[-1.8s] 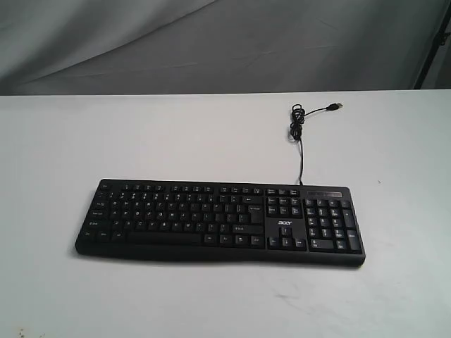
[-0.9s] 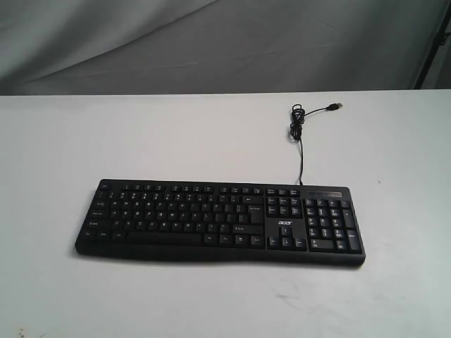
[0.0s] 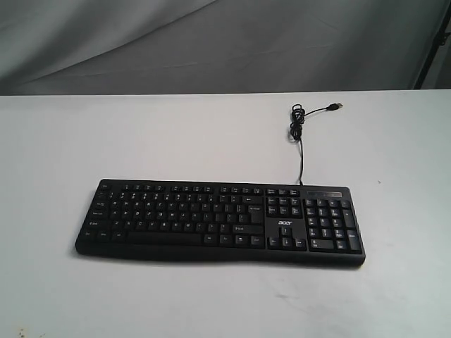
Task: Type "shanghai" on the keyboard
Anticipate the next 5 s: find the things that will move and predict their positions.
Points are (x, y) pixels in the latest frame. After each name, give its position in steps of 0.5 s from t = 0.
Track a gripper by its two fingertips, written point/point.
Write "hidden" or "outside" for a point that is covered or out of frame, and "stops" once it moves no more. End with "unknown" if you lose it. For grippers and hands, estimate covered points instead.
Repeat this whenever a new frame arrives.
robot's right gripper: outside outside (306, 61)/(306, 61) (245, 79)/(245, 79) (210, 124)/(210, 124) (157, 172)/(157, 172) (131, 189)/(131, 189) (108, 206)/(108, 206) (118, 204)/(118, 204) (120, 207)/(120, 207) (120, 210)/(120, 210)

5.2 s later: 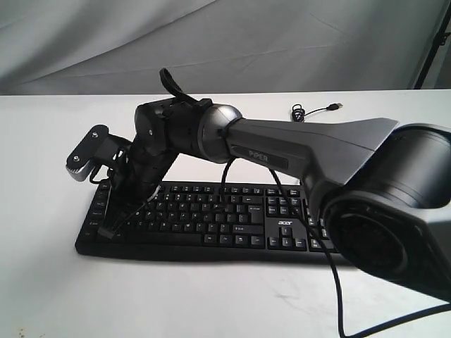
robot's right gripper: (119, 210)/(119, 210) (119, 215)/(119, 215) (147, 205)/(147, 205) (167, 206)/(167, 206) (165, 210)/(165, 210) (166, 216)/(166, 216) (161, 207)/(161, 207) (109, 192)/(109, 192) (103, 203)/(103, 203) (105, 209)/(105, 209) (108, 215)/(108, 215)

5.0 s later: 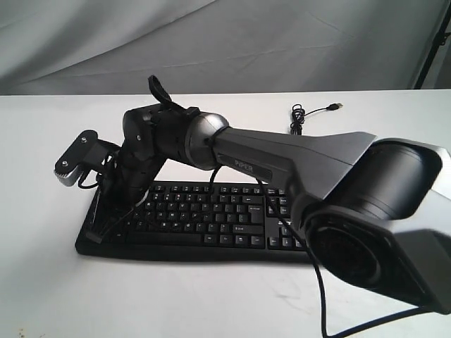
robot's right gripper: (108, 215)/(108, 215) (139, 204)/(139, 204) (167, 219)/(167, 219) (167, 220)/(167, 220) (169, 221)/(169, 221) (172, 226)/(172, 226) (156, 200)/(156, 200) (156, 209)/(156, 209) (158, 214)/(158, 214) (156, 212)/(156, 212) (168, 208)/(168, 208)

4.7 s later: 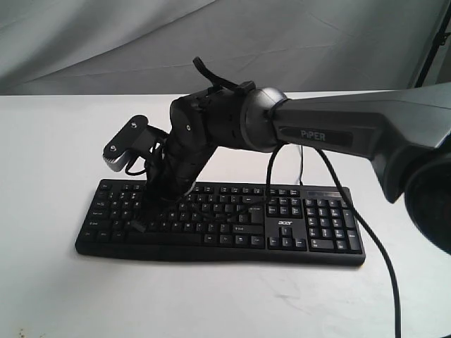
robot's right gripper: (156, 205)/(156, 205) (168, 209)/(168, 209) (166, 209)/(166, 209) (167, 211)/(167, 211) (168, 216)/(168, 216) (137, 193)/(137, 193) (108, 203)/(108, 203) (102, 208)/(102, 208) (106, 217)/(106, 217) (128, 192)/(128, 192) (186, 200)/(186, 200)

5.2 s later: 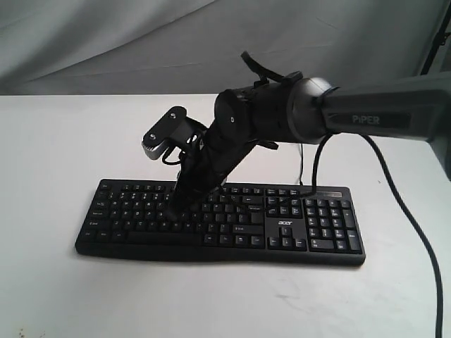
robot's right gripper: (185, 195)/(185, 195) (189, 203)/(189, 203) (189, 207)/(189, 207) (187, 191)/(187, 191) (209, 127)/(209, 127) (264, 19)/(264, 19) outside outside stops

